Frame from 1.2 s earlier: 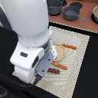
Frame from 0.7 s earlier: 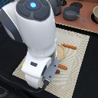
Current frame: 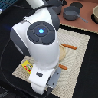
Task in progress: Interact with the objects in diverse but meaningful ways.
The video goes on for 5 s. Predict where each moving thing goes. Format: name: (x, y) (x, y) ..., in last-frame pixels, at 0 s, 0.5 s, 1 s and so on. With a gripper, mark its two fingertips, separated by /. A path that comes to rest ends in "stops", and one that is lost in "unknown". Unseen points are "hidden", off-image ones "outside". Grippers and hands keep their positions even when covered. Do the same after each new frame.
dark brown toy sausage: hidden hidden (51, 77) (59, 64) (67, 51) (70, 38) (72, 26) (71, 18) (69, 14) (64, 19) (59, 23)
robot gripper: (48, 82)/(53, 68) (48, 81)/(52, 73) (51, 78)/(52, 75) (60, 66)/(61, 62) (70, 53)/(70, 49) (73, 40)/(72, 37) (74, 28)/(73, 25) (74, 20)/(73, 17) (72, 17)/(71, 13) (66, 21)/(67, 18) (61, 25)/(62, 22)

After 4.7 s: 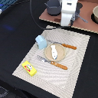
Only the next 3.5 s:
dark brown toy sausage: (62, 21) (58, 24) (58, 26) (58, 30) (57, 34) stops
robot gripper: (64, 23)/(65, 20) (59, 26)/(60, 23) (58, 28)/(59, 25) (57, 32)/(60, 27) (56, 36)/(60, 30) (59, 30)/(62, 23) (62, 17)/(64, 10) outside

